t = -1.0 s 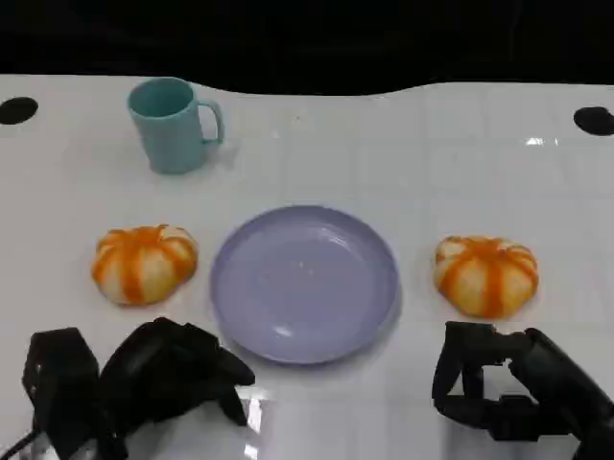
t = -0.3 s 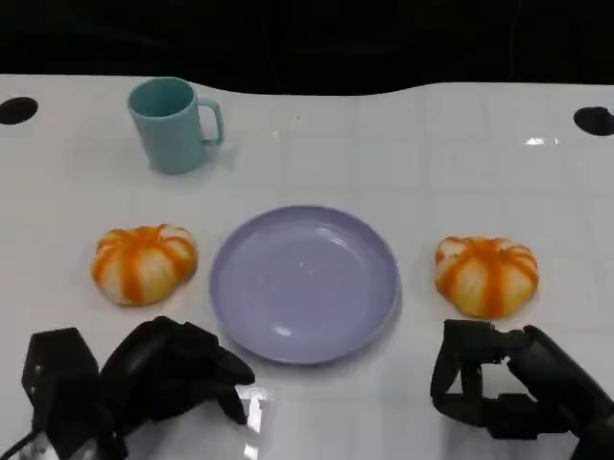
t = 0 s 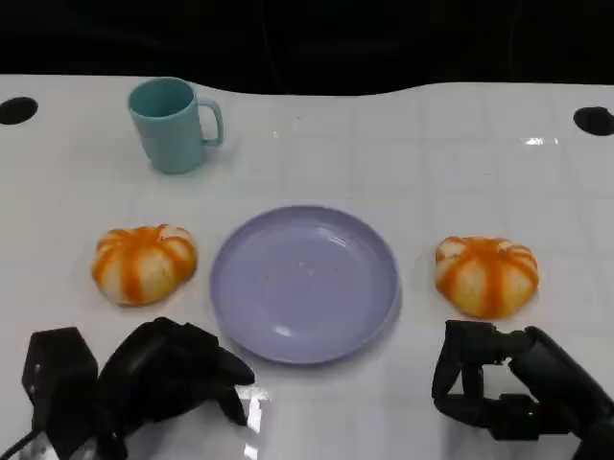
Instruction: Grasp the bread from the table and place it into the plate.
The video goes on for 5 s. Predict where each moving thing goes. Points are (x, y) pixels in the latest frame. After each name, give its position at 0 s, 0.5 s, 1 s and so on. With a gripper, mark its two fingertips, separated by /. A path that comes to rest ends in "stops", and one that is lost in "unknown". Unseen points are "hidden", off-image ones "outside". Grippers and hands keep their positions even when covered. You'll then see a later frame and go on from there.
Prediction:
orange-striped bread roll: (486, 276) (486, 276) (486, 276) (486, 276) (486, 276) (486, 276) (484, 270) (483, 267) (480, 248) (409, 253) (338, 259)
right gripper: (436, 402)/(436, 396) (439, 389)/(414, 349) (456, 376)/(426, 273) (475, 353)/(451, 236) (481, 337)/(456, 229) (475, 332)/(453, 230) (466, 322)/(452, 230) (461, 315)/(450, 235) (457, 291)/(448, 238) (397, 299)/(378, 245) (338, 306)/(308, 253)

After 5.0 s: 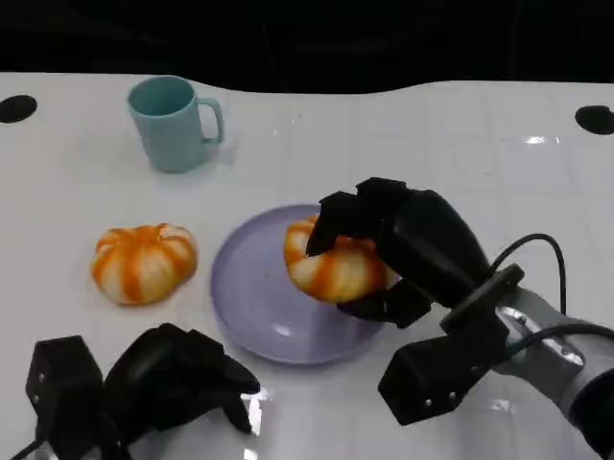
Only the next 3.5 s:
orange-striped bread roll: (338, 259) (325, 279) (312, 300) (304, 312) stops
right gripper: (338, 306)/(308, 253) (335, 315)/(298, 249) (332, 324)/(287, 244) (339, 333)/(293, 246) (378, 338)/(352, 285) (414, 354)/(409, 339) (439, 377)/(438, 368) (455, 391)/(455, 386)

